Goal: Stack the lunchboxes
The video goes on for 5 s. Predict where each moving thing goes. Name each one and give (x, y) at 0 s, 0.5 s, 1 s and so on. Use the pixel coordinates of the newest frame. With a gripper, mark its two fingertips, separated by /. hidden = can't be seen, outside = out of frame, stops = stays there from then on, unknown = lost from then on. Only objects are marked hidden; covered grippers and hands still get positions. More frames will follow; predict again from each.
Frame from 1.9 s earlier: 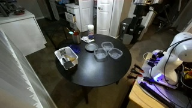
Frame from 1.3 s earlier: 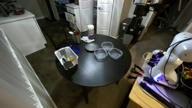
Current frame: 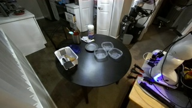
clear plastic lunchbox: (115, 54) (115, 54) (115, 54) (115, 54) (115, 54) (115, 54) (115, 54) (115, 54) (116, 53) (118, 52) (117, 48)
gripper: (130, 30)/(123, 27) (127, 33)/(119, 31) (127, 33)/(119, 31) (122, 39)/(116, 38) (117, 47)/(110, 46) (117, 49)/(111, 48) (115, 51)/(109, 50) (113, 52)/(109, 51) (111, 52)/(110, 52) (113, 52)/(112, 52) (112, 47)/(111, 47)

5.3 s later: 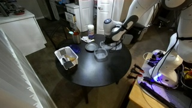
clear plastic lunchbox: (116, 46) (110, 47) (105, 49) (103, 50) (101, 52) stops
gripper: (110, 45)/(109, 45) (105, 44)/(104, 44) (100, 47)/(99, 47) (96, 49)/(96, 49) (97, 50)/(94, 50) (100, 49)/(95, 50) (102, 49)/(96, 50) (100, 50)/(98, 50) (102, 47)/(102, 47) (108, 43)/(105, 44) (109, 42)/(103, 43)

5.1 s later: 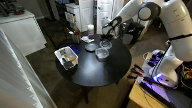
clear plastic lunchbox: (106, 45) (106, 45) (106, 45) (106, 45) (106, 45) (106, 46) (108, 46) (110, 45) (111, 43) (109, 45) (107, 48)
gripper: (109, 42)/(103, 43) (107, 43)/(101, 43) (104, 43)/(99, 43) (103, 45)/(98, 45) (102, 46)/(99, 47) (102, 46)/(101, 46) (104, 46)/(103, 46) (105, 45)/(104, 45) (106, 42)/(105, 42) (105, 43)/(104, 43) (102, 46)/(101, 46)

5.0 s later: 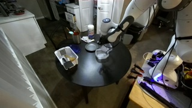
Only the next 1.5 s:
clear plastic lunchbox: (107, 48) (103, 52) (102, 53) (103, 53)
gripper: (102, 46)/(101, 46) (99, 49)/(98, 49) (99, 50)/(98, 50) (101, 49)/(96, 49)

